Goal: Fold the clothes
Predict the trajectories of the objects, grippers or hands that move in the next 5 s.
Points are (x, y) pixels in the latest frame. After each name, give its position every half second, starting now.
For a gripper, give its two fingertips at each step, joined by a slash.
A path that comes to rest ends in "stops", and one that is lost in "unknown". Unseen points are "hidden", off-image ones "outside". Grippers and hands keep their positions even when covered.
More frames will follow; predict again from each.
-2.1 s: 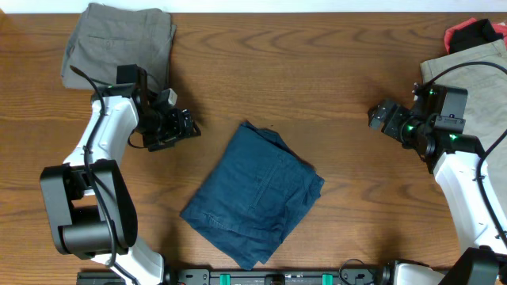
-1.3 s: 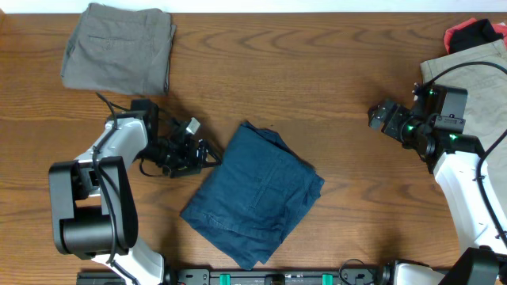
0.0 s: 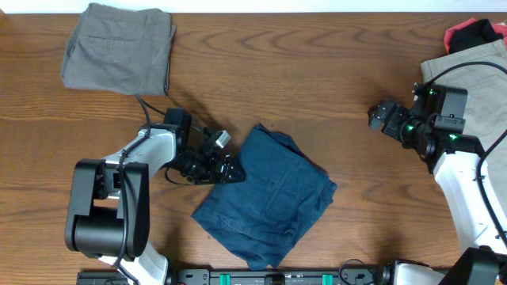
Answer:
folded dark blue shorts: (265, 197) (265, 197) (272, 199) (258, 183) (218, 125) (178, 70) (154, 51) (145, 52) (140, 57) (135, 63) (135, 63)
robot's left gripper: (226, 178)/(245, 179) (222, 168)/(241, 167) (238, 179)/(250, 180) (235, 170)/(235, 170) (193, 102)/(194, 102) (156, 50)/(157, 50) (131, 36)/(132, 36) (115, 40)/(116, 40) (102, 48)/(102, 48) (70, 55)/(107, 49) (83, 38)/(102, 34)

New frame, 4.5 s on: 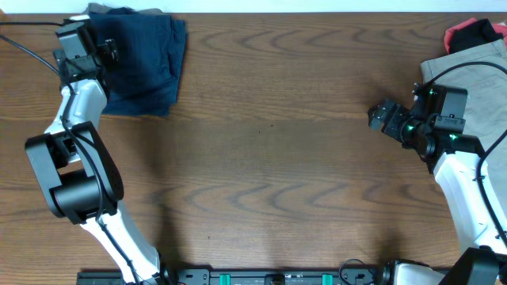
folded dark blue shorts: (135, 63) (135, 63) (135, 63) (135, 63) (135, 63) (132, 58) (129, 57) (124, 61) stops
robot's left gripper: (70, 55)/(107, 49) (83, 38)/(102, 34) (79, 81)/(108, 72) (69, 96)/(95, 85) (93, 97)/(107, 91) (93, 85)/(94, 84) (78, 68)/(78, 68) (63, 68)/(77, 64) (66, 79)/(94, 62) (87, 98)/(110, 71) (113, 156)/(144, 134)

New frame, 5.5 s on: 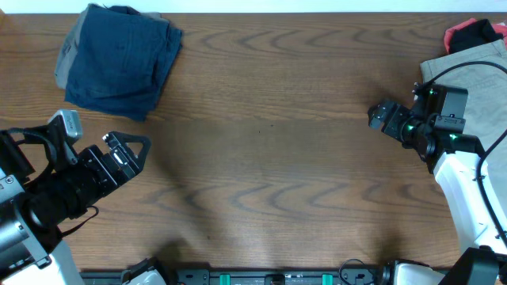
robot's left gripper: (114, 160)/(147, 140) (131, 158)/(166, 148) (166, 156)/(204, 170) (159, 163)/(199, 176) (145, 155)/(189, 166) (141, 151)/(184, 158) (135, 155)/(177, 157) (134, 160)/(175, 159) stops

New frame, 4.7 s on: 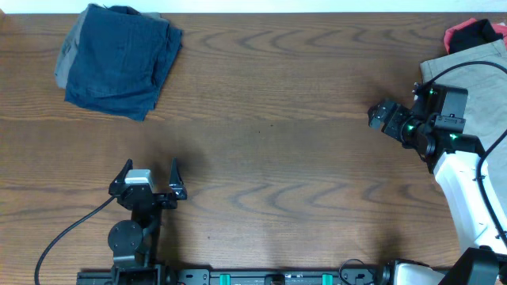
robot's right gripper: (371, 110)/(403, 126) (371, 110)/(403, 126) (378, 104)/(412, 118) (360, 124)/(400, 123) (376, 145)/(418, 138) (367, 152)/(407, 149) (374, 155)/(413, 158) (379, 154)/(417, 161) (392, 147)/(433, 153) (380, 156)/(425, 159) (380, 156)/(425, 159)

